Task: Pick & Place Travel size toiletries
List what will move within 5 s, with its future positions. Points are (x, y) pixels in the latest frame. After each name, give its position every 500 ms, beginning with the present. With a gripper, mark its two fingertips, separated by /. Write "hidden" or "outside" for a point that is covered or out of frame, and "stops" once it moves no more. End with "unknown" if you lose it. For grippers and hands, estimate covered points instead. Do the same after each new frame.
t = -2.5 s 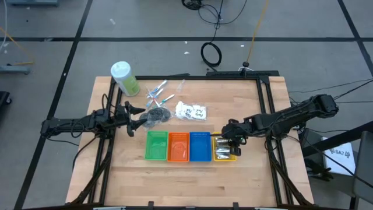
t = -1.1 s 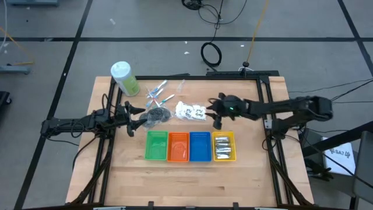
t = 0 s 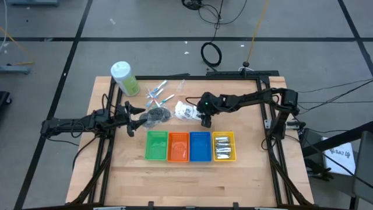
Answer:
white toiletry packet: (199, 113) (200, 114) (202, 117) (201, 129) (202, 142) (202, 144) (200, 147) stops
robot's left gripper: (146, 110)/(148, 119) (146, 110)/(148, 119) (146, 110)/(148, 119) (146, 110)/(148, 119) (146, 110)/(148, 119) (146, 110)/(148, 119) (146, 110)/(148, 119) (145, 108)/(147, 118) (145, 107)/(148, 115) (159, 104)/(164, 111) (181, 104)/(187, 111)
robot's right gripper: (201, 116)/(202, 112) (201, 112)/(201, 112) (203, 118)/(203, 118) (201, 130)/(201, 130) (203, 145)/(203, 145) (203, 146)/(202, 143) (204, 148)/(201, 139) (208, 133)/(208, 125) (207, 123)/(208, 115) (207, 120)/(209, 112) (207, 120)/(209, 112)

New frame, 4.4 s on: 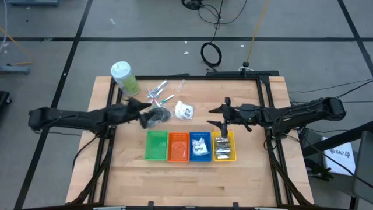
white toiletry packet: (186, 111) (186, 111) (187, 111) (186, 110) (185, 109) (183, 111) (181, 116) (184, 116) (189, 116) (194, 116) (195, 118)
white toiletry packet: (182, 110) (182, 110) (182, 110) (180, 108) (179, 107) (177, 107) (174, 109) stops
robot's left gripper: (153, 104)/(158, 111) (180, 103)/(186, 111) (178, 108)/(184, 114) (183, 109)/(183, 110) (184, 108)/(184, 109) (175, 107)/(177, 110) (177, 110)/(181, 117) (177, 112)/(180, 116) (185, 111)/(185, 111) (193, 116)/(193, 116) (194, 120)/(194, 120)
robot's right gripper: (207, 120)/(209, 112) (207, 120)/(209, 112) (208, 121)/(209, 113) (208, 120)/(209, 112) (202, 117)/(204, 110) (202, 117)/(204, 109) (202, 117)/(204, 110) (202, 117)/(204, 110) (202, 115)/(205, 108) (199, 119)/(201, 111) (198, 121)/(198, 114)

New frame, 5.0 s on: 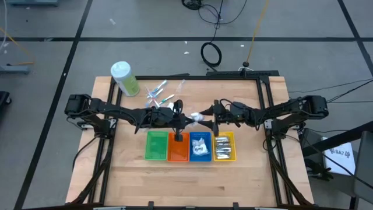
white toiletry packet: (195, 118) (196, 118) (199, 127) (203, 140) (201, 141) stops
white toiletry packet: (174, 110) (174, 110) (174, 110) (174, 110) (174, 110) (174, 110) (174, 110) (175, 111) (176, 111) (183, 113) (194, 116)
robot's left gripper: (194, 120)/(194, 120) (195, 120)/(195, 120) (186, 104)/(189, 111) (177, 95)/(182, 105) (177, 95)/(182, 105) (176, 95)/(181, 104) (169, 104)/(175, 111) (166, 109)/(172, 115) (171, 113)/(172, 113) (182, 113)/(182, 113) (193, 117)/(193, 117)
robot's right gripper: (198, 121)/(198, 114) (198, 121)/(198, 120) (201, 124)/(201, 123) (207, 142)/(207, 140) (206, 144)/(204, 137) (206, 145)/(204, 136) (205, 141)/(203, 133) (205, 141)/(203, 133) (203, 135)/(203, 127) (202, 125)/(203, 118) (202, 123)/(203, 116)

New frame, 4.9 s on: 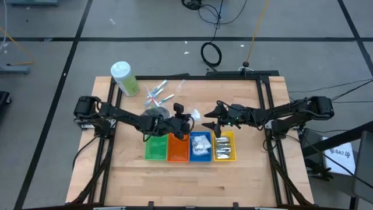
white toiletry packet: (201, 142) (201, 142) (201, 142) (201, 142) (201, 142) (200, 139) (200, 136) stops
white toiletry packet: (194, 116) (195, 117) (197, 119) (199, 125) (200, 135) (200, 138) (199, 140) (199, 142) stops
blue plastic basket: (200, 146) (200, 146) (200, 146) (200, 146) (200, 146) (200, 143) (200, 141) stops
robot's left gripper: (191, 115)/(191, 115) (194, 119)/(194, 120) (195, 120)/(195, 121) (194, 115)/(195, 118) (180, 99)/(184, 110) (174, 92)/(180, 102) stops
robot's right gripper: (202, 123)/(203, 117) (201, 124)/(202, 117) (201, 122)/(201, 120) (201, 120)/(201, 120) (204, 136)/(204, 136) (208, 147)/(208, 147) (206, 144)/(205, 140) (205, 147)/(203, 141) (203, 133)/(203, 126) (200, 129)/(200, 122) (203, 115)/(204, 110)

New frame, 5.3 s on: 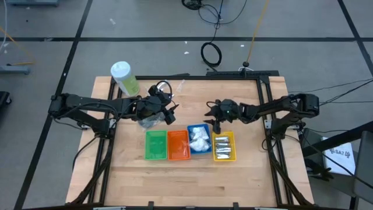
wrapped dark grey disc: (153, 115) (153, 115) (153, 115) (153, 115) (153, 116) (155, 116) (162, 117) (170, 118) (177, 133) (178, 145) (177, 147)
robot's left gripper: (172, 94)/(178, 103) (171, 95)/(177, 104) (152, 102)/(160, 107) (155, 106)/(163, 110) (156, 109)/(164, 113) (157, 109)/(161, 111) (160, 111)/(160, 111) (173, 109)/(173, 109) (184, 136)/(184, 136) (180, 147)/(180, 147) (180, 147)/(179, 147)
robot's right gripper: (203, 120)/(204, 116) (204, 127)/(204, 122) (205, 116)/(206, 110) (205, 117)/(205, 112) (205, 117)/(205, 112) (205, 117)/(205, 112) (205, 117)/(205, 112) (205, 117)/(205, 112) (205, 116)/(206, 111) (208, 116)/(208, 110) (214, 118)/(213, 112)

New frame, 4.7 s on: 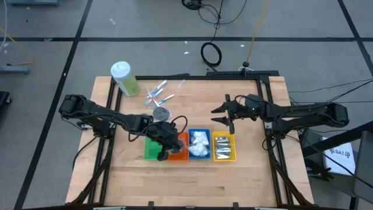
robot's left gripper: (180, 148)/(180, 148) (180, 146)/(179, 148) (181, 137)/(180, 143) (162, 104)/(165, 108) (162, 103)/(168, 107) (163, 104)/(168, 108) (165, 104)/(168, 106) (165, 103)/(170, 106) (165, 103)/(174, 107) (166, 105)/(173, 109) (166, 107)/(170, 110)

